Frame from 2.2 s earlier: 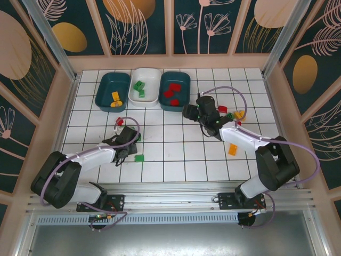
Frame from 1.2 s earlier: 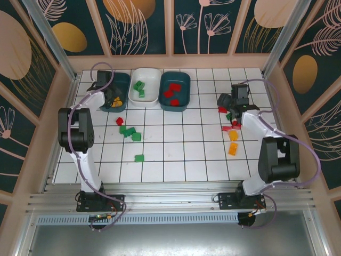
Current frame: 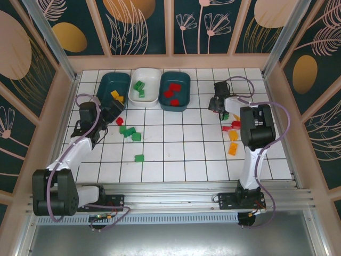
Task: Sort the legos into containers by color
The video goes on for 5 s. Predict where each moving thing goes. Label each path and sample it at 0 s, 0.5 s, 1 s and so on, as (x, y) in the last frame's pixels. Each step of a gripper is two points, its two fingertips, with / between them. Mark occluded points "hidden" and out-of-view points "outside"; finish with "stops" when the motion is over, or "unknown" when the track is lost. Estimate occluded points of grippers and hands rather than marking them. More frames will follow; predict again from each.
red lego brick: (216, 110) (211, 109) (206, 110) hidden (168, 88) stops
square green lego: (136, 137) (136, 137) (136, 137) (136, 137) (136, 137) hidden hidden hidden hidden hidden (152, 98)
robot's left gripper: (110, 116)/(120, 105) (110, 118)/(120, 107) (110, 118)/(121, 108) (117, 120)/(127, 110) (121, 124)/(132, 114) (130, 137)/(144, 133) (139, 133)/(146, 132) (142, 127)/(149, 126) (137, 84)/(143, 82) (136, 89)/(151, 82) (137, 115)/(151, 109)
robot's right gripper: (213, 107)/(223, 109) (211, 106)/(218, 108) (206, 105)/(211, 106) (186, 85)/(191, 86) (172, 86)/(184, 86) (180, 102)/(193, 102) (189, 110)/(200, 110) (197, 107)/(208, 108) (205, 114)/(217, 116) (221, 116)/(234, 121) (220, 123)/(233, 128)

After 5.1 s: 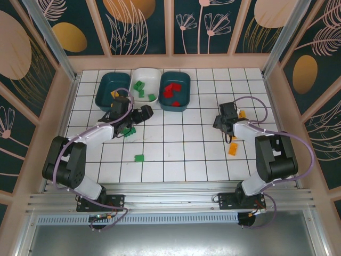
long red lego: hidden (215, 129) (212, 129) hidden hidden hidden (182, 99) stops
square yellow lego: (233, 135) (224, 134) (221, 136) (222, 137) stops
robot's left gripper: (137, 118)/(151, 111) (138, 116)/(151, 110) (138, 116)/(152, 110) (139, 117)/(152, 111) (138, 118)/(152, 112) (130, 120)/(144, 113) (125, 130)/(139, 123) (149, 131)/(162, 127) (147, 129)/(161, 125) (140, 130)/(155, 125) (119, 123)/(133, 114)
robot's right gripper: (219, 123)/(232, 128) (211, 123)/(222, 126) (207, 124)/(218, 126) (205, 126)/(215, 127) (205, 120)/(209, 120) (179, 93)/(183, 93) (180, 98)/(193, 98) (215, 111)/(228, 115) (218, 117)/(228, 120) (220, 113)/(224, 115) (207, 104)/(212, 106)

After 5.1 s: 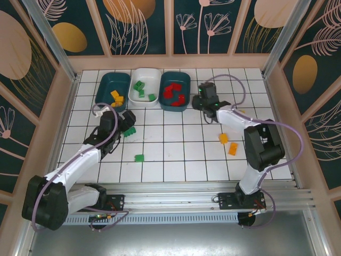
long green lego: (129, 132) hidden hidden hidden (142, 134) (144, 134) hidden hidden (149, 91) stops
robot's left gripper: (115, 124)/(130, 115) (114, 132)/(130, 122) (120, 130)/(136, 123) (133, 131)/(148, 124) (138, 129)/(153, 124) (142, 130)/(148, 130) (145, 101)/(147, 101) (140, 84)/(150, 82) (127, 112)/(140, 108) (128, 123)/(138, 120) (129, 122)/(138, 119)
robot's right gripper: (196, 100)/(201, 101) (149, 88)/(156, 88) (152, 92)/(163, 91) (167, 97)/(179, 96) (174, 99)/(186, 99) (184, 102)/(195, 103) (192, 96)/(203, 98) (196, 102)/(208, 104) (193, 108)/(205, 109) (190, 110)/(201, 111) (189, 109)/(200, 110)

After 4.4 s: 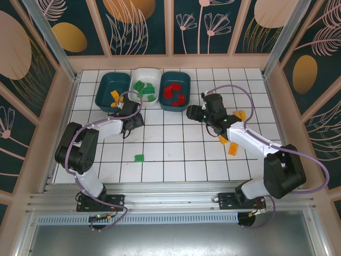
green lego brick: hidden hidden hidden hidden hidden (148, 94) (141, 96) stops
robot's left gripper: (127, 123)/(138, 120) (129, 121)/(137, 118) (128, 123)/(138, 120) (130, 123)/(138, 122) (134, 116)/(138, 115) (142, 84)/(149, 82) (129, 98)/(144, 93) (134, 153)/(149, 150) (132, 159)/(146, 157) (134, 158)/(141, 157) (141, 121)/(148, 120)

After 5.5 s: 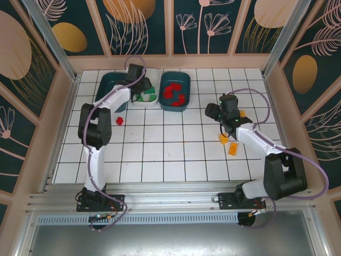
yellow lego brick: (242, 115) hidden hidden (242, 117) (243, 118) (246, 121) (246, 121) hidden hidden (128, 89) (121, 94)
robot's left gripper: (141, 86)/(147, 84) (134, 94)/(150, 88) (135, 126)/(148, 119) (137, 127)/(150, 121) (137, 127)/(150, 121) (137, 127)/(150, 121) (137, 127)/(150, 121) (134, 126)/(148, 120) (110, 128)/(123, 117) (106, 136)/(117, 124) (110, 140)/(120, 127)
robot's right gripper: (210, 108)/(222, 112) (224, 116)/(237, 122) (242, 114)/(252, 121) (243, 111)/(251, 116) (245, 113)/(252, 119) (250, 113)/(258, 120) (245, 118)/(252, 124) (246, 118)/(249, 120) (190, 94)/(193, 95) (135, 91)/(137, 92) (123, 93)/(125, 94)

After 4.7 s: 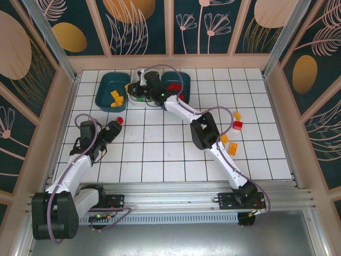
teal bin with yellow legos: (113, 92) (113, 92) (113, 92) (113, 92) (113, 92) (113, 92) (113, 92) (113, 92) (113, 92) (113, 92) (124, 93)
white bin: (145, 87) (145, 87) (145, 87) (145, 87) (145, 87) (145, 87) (145, 87) (145, 87) (145, 87) (145, 87) (155, 88)
teal bin with red legos: (175, 91) (175, 91) (175, 91) (175, 91) (175, 91) (175, 91) (175, 91) (175, 91) (175, 91) (175, 91) (186, 92)
small yellow lego: (119, 99) (119, 99) (119, 99) (119, 99) (119, 99) (119, 99) (119, 99) (119, 99) (119, 99) (120, 99) (132, 100)
red lego brick: (168, 88) (169, 89) hidden (169, 89) (169, 89) (169, 89) hidden (169, 89) (169, 89) hidden (179, 90)
square green lego: hidden hidden (152, 98) (152, 98) (152, 98) (152, 98) hidden hidden hidden (152, 98) (162, 99)
long red lego: (182, 99) (182, 99) (183, 99) (183, 99) (183, 99) (183, 99) (183, 99) (183, 99) (183, 99) hidden (193, 99)
square yellow lego: (223, 138) (223, 138) (223, 138) (223, 138) hidden hidden hidden (118, 97) (116, 99) (116, 100) (127, 100)
small green lego: hidden hidden hidden (149, 86) (149, 86) (149, 86) (149, 86) hidden hidden hidden (158, 85)
long green lego: hidden hidden hidden (149, 90) (149, 90) (149, 90) (149, 90) hidden hidden (149, 90) (159, 90)
green lego brick: (139, 97) hidden (139, 97) (139, 97) (139, 97) (139, 97) (139, 97) hidden hidden (139, 97) (149, 97)
square green lego: hidden hidden hidden (153, 94) (153, 94) (153, 94) (153, 94) hidden hidden hidden (164, 95)
yellow lego brick: (128, 89) (116, 97) (110, 102) (110, 102) (110, 102) (110, 102) (110, 102) (110, 102) (110, 102) (110, 102) (120, 103)
robot's left gripper: (107, 139)/(118, 126) (110, 139)/(121, 127) (111, 135)/(120, 124) (140, 131)/(150, 125) (156, 122)/(169, 119) (143, 120)/(156, 114) (99, 113)/(107, 99) (84, 93)/(92, 80) (94, 95)/(103, 85) (97, 87)/(106, 79) (112, 94)/(121, 87)
robot's right gripper: (128, 89)/(130, 89) (117, 93)/(126, 93) (122, 85)/(132, 84) (202, 102)/(216, 105) (215, 130)/(228, 135) (213, 135)/(219, 136) (157, 105)/(162, 105) (123, 94)/(128, 93) (117, 95)/(126, 93) (147, 87)/(158, 86) (212, 98)/(223, 102)

